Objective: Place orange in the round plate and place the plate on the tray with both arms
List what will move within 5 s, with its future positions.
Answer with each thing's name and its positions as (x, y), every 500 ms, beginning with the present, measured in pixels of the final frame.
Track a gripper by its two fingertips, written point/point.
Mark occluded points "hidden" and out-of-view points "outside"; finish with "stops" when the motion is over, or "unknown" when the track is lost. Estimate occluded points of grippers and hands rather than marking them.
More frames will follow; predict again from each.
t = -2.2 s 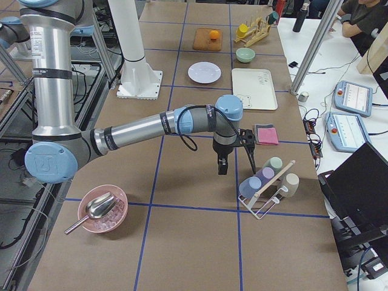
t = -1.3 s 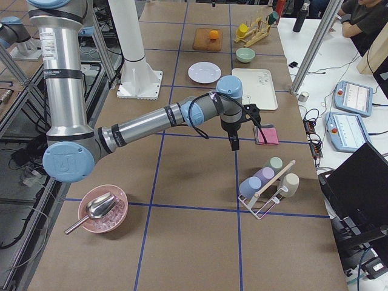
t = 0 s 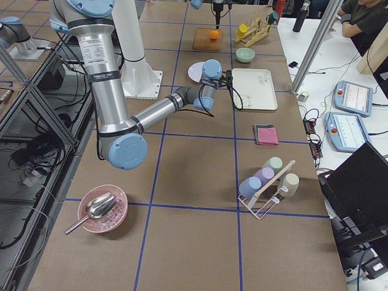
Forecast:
orange: (214, 35) (214, 35) (214, 35) (214, 35) (214, 35) (215, 35) (211, 44) (207, 53) hidden hidden hidden
left gripper: (212, 82)/(212, 79) (208, 81)/(208, 78) (204, 79)/(204, 77) (201, 79)/(201, 76) (200, 79)/(200, 76) (196, 70)/(197, 73) (198, 68)/(198, 74) (200, 69)/(200, 75) (201, 68)/(201, 73) (201, 66)/(201, 72) (201, 65)/(201, 70)
right gripper: (218, 29)/(218, 27) (217, 33)/(216, 30) (216, 37)/(215, 33) (215, 39)/(215, 34) (215, 38)/(215, 34) (217, 40)/(217, 36) (214, 50)/(214, 45) (211, 59)/(211, 54) (212, 56)/(212, 52) (213, 54)/(213, 51) (213, 52)/(213, 49)

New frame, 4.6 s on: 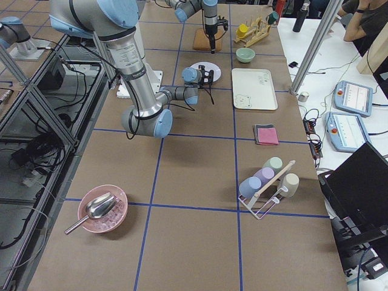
orange: hidden hidden hidden (213, 64) (220, 58) (231, 58) (246, 62) (250, 70) (251, 79) (252, 83) (251, 83)
round white plate: (204, 72) (205, 71) (205, 69) (207, 67) (218, 61) (231, 61) (244, 65) (248, 74) (249, 83) (250, 87) (249, 87)
left gripper: (201, 66)/(201, 72) (202, 65)/(202, 70) (202, 64)/(202, 68) (203, 62)/(203, 66) (211, 60)/(210, 63) (220, 60)/(220, 63) (232, 63)/(233, 67) (237, 69)/(237, 73) (240, 76)/(239, 79) (240, 82)/(239, 85) (238, 89)/(237, 92)
right gripper: (213, 53)/(213, 50) (214, 52)/(214, 49) (215, 50)/(215, 47) (216, 47)/(216, 44) (221, 37)/(221, 35) (224, 32)/(224, 30) (225, 31)/(225, 29) stops

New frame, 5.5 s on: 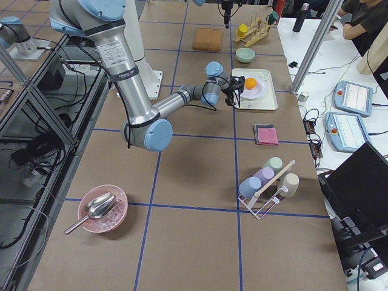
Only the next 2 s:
left gripper: (236, 95)/(235, 98) (235, 108)/(234, 107) (232, 125)/(232, 123) (225, 151)/(226, 148) (212, 174)/(212, 172)
right gripper: (227, 28)/(227, 26) (223, 20)/(223, 18) (219, 13)/(219, 11) (214, 9)/(214, 8) (213, 10)/(213, 8)

